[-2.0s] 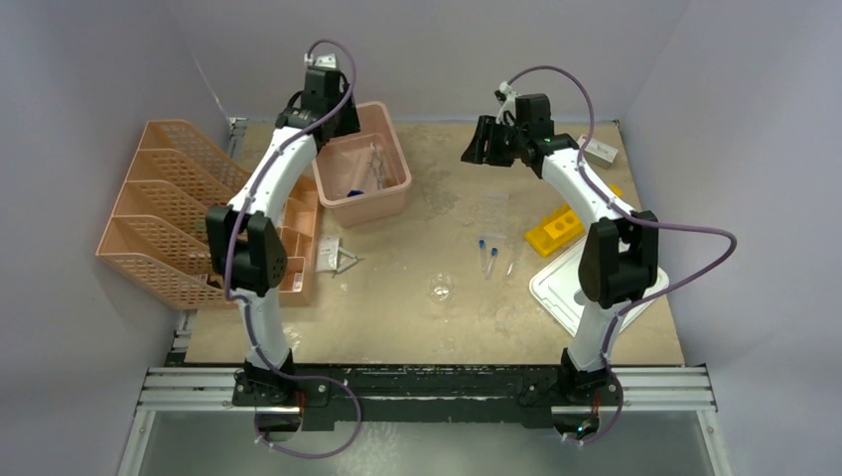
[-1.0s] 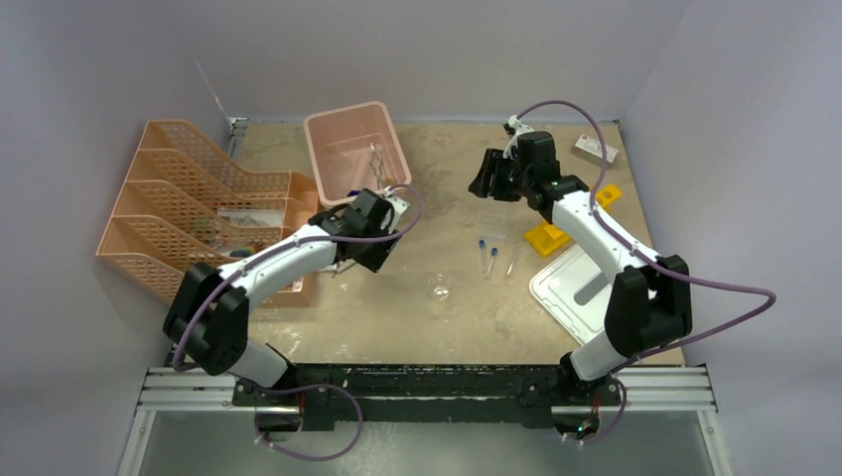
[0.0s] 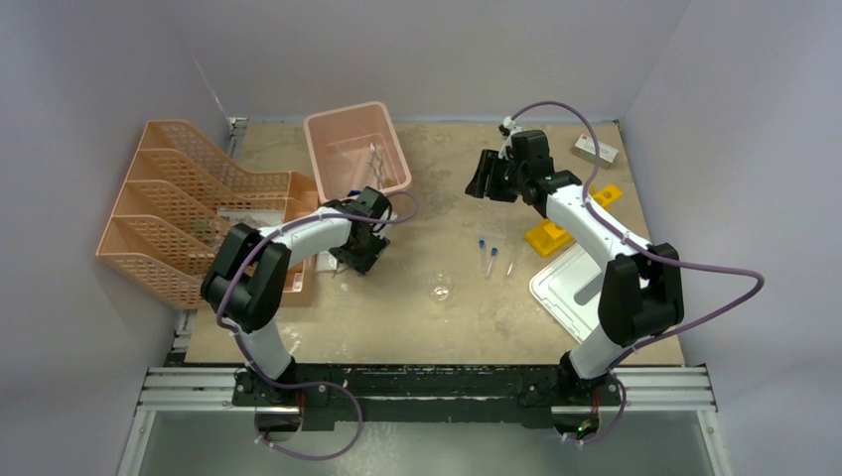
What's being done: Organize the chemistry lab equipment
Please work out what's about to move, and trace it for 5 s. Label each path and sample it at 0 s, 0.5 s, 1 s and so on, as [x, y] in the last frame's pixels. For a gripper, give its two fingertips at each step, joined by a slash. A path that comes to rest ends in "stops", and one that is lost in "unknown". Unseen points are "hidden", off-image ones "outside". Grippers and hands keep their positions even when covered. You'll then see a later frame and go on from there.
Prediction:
white clay triangle: [345, 263] [353, 266] [363, 269] [395, 253] [412, 193] hidden hidden hidden hidden hidden hidden
robot's left gripper: [346, 262]/[362, 273] [365, 275]/[372, 280] [368, 276]/[370, 278] [403, 247]/[405, 248] [417, 189]/[420, 190] [354, 145]/[357, 145] [347, 178]/[349, 178] [346, 188]/[348, 189] [345, 177]/[362, 180] [392, 181]/[416, 192] [384, 238]/[407, 251]
robot's right gripper: [468, 190]/[484, 192] [467, 190]/[484, 192] [470, 193]/[486, 195] [476, 190]/[493, 192] [480, 189]/[497, 192] [481, 189]/[499, 191] [484, 188]/[502, 191] [486, 186]/[504, 189] [486, 186]/[504, 189] [484, 191]/[502, 195] [486, 200]/[504, 204]

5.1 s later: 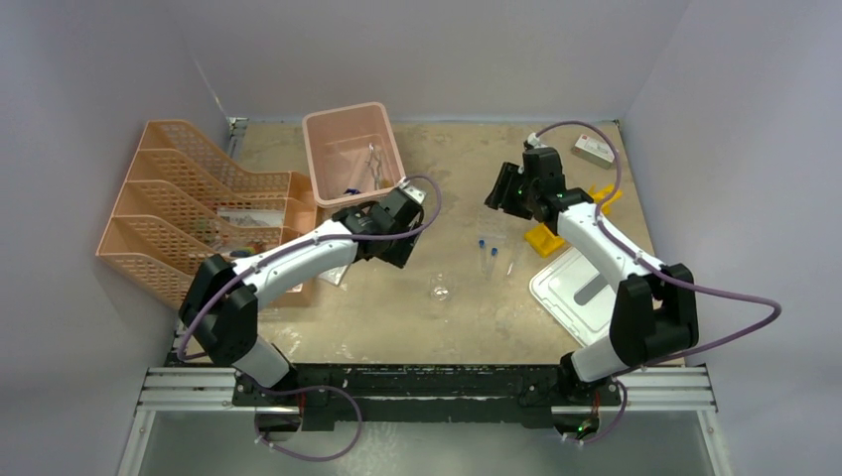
small white plastic packet: [335, 266] [335, 266] [335, 266] [335, 266] [335, 266] [335, 266] [335, 266] [335, 266] [335, 266] [345, 273] [360, 282]
robot's left gripper: [373, 243]/[398, 255] [336, 265]/[372, 276] [326, 260]/[355, 261] [331, 270]/[360, 270] [352, 276]/[373, 275] [325, 250]/[362, 257] [329, 252]/[363, 256] [331, 259]/[363, 260] [324, 256]/[351, 254] [328, 267]/[355, 263] [355, 279]/[378, 280]
robot's right gripper: [488, 201]/[505, 206] [498, 204]/[515, 211] [496, 208]/[513, 215] [494, 209]/[512, 216] [495, 214]/[512, 221] stops

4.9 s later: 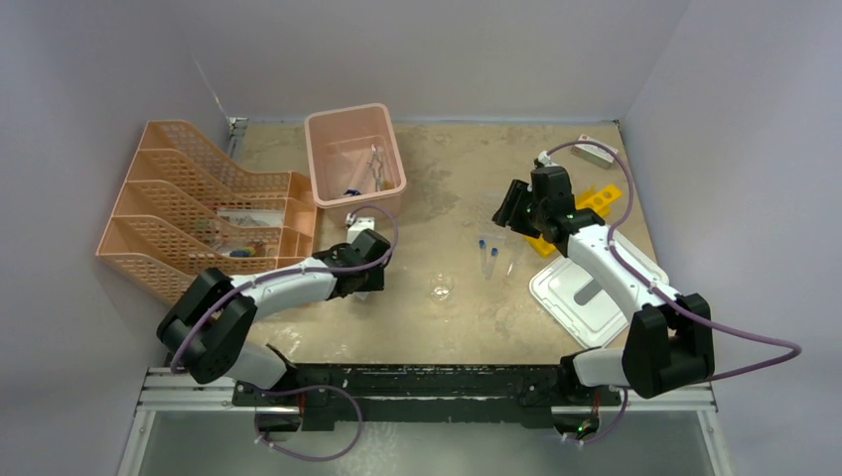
small white plastic packet: [359, 283] [363, 281] [363, 281] [363, 280] [367, 269] [372, 252] hidden [347, 189] stops
robot's left gripper: [355, 279]/[376, 279] [358, 261]/[388, 265] [356, 279]/[383, 284] [362, 279]/[375, 281] [364, 279]/[366, 280] [372, 205]/[374, 205] [358, 182]/[360, 182] [339, 192]/[344, 192] [346, 171]/[370, 169] [367, 159]/[399, 158] [420, 240]/[454, 252]
robot's right gripper: [495, 217]/[513, 223] [495, 218]/[512, 224] [494, 220]/[512, 226] [495, 219]/[512, 225] [495, 219]/[513, 225] [496, 219]/[514, 225] [503, 216]/[522, 221] [511, 211]/[530, 216] [511, 211]/[531, 215] [495, 229]/[514, 231] [490, 238]/[510, 242]

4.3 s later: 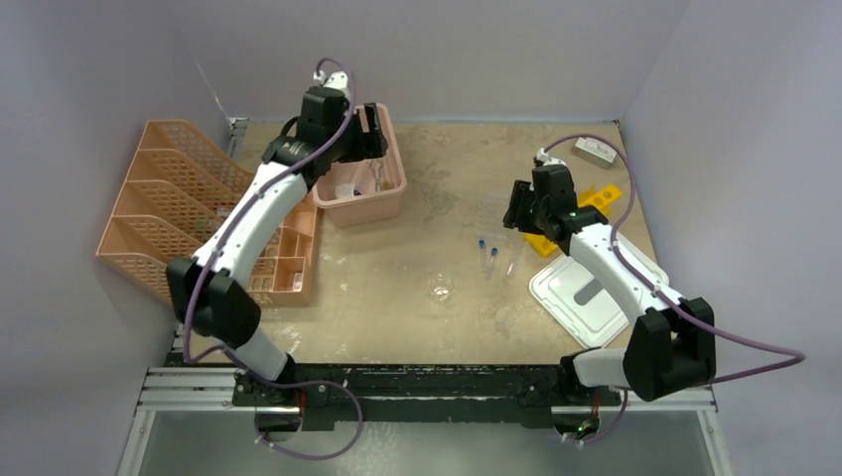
small clear glass flask: [441, 287] [441, 287] [441, 287] [441, 287] hidden hidden hidden [367, 184] hidden hidden hidden
robot's left gripper: [355, 148]/[386, 145] [403, 210]/[436, 216] [424, 258]/[458, 273] [426, 268]/[461, 282] [427, 280]/[450, 289] [417, 249]/[442, 255] [353, 144]/[379, 139] [361, 192]/[382, 190] [366, 199]/[387, 198] [355, 192]/[376, 191] [357, 194]/[378, 193]
robot's right gripper: [506, 219]/[524, 222] [489, 233]/[508, 235] [495, 245]/[515, 249] [493, 243]/[514, 248] [494, 245]/[514, 250] [495, 244]/[515, 249] [498, 237]/[519, 242] [501, 228]/[522, 232] stops

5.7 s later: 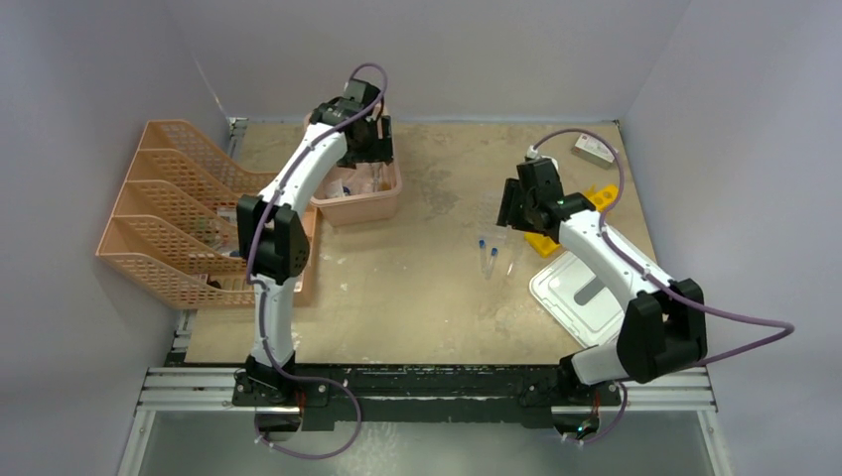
long clear glass test tube: [514, 256] [514, 256] [514, 256] [511, 255] [507, 251] [510, 234] [506, 206] [503, 184] [495, 178] [472, 174] [473, 181]
robot's left gripper: [357, 166]/[388, 163] [355, 147]/[387, 145] [335, 171]/[372, 167] [352, 190]/[383, 184] [361, 193]/[388, 186] [411, 211]/[439, 205] [474, 217]/[496, 215] [493, 214]/[502, 213] [490, 222]/[494, 223] [452, 204]/[455, 206] [454, 206]/[457, 209]
robot's right gripper: [502, 219]/[523, 223] [514, 208]/[537, 213] [522, 247]/[537, 250] [507, 254]/[522, 258] [505, 247]/[510, 248] [512, 230]/[516, 232] [503, 198]/[508, 200] [494, 197]/[499, 199] [492, 178]/[512, 188] [497, 151]/[520, 165] [483, 152]/[494, 162]

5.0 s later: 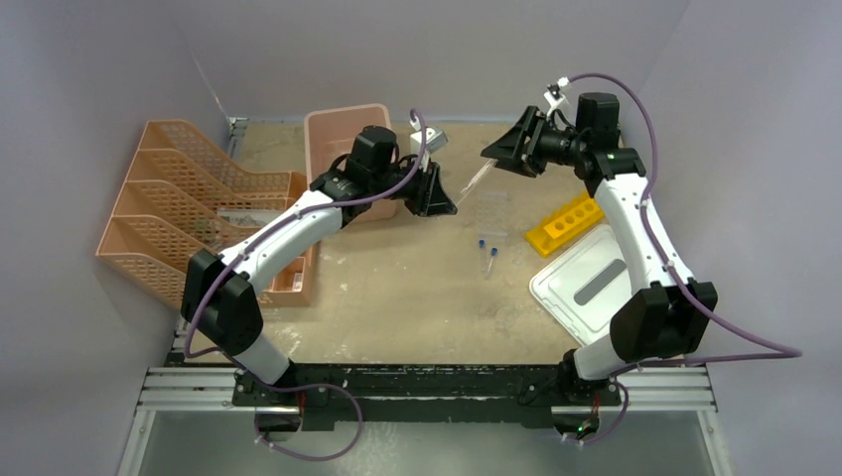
robot's left gripper: [453, 206]/[456, 209] [450, 209]/[453, 212] [447, 211]/[450, 215] [447, 209]/[450, 213] [432, 187]/[452, 203] [416, 184]/[442, 192] [395, 203]/[422, 211] stops
robot's right gripper: [483, 153]/[493, 162] [482, 164]/[487, 171] [481, 166]/[487, 173] [480, 170]/[484, 174] [498, 155]/[502, 158] [602, 138]/[609, 141] [638, 152]/[644, 156] [634, 156]/[640, 159] [618, 163]/[624, 166] [616, 157]/[622, 160] [615, 154]/[620, 156]

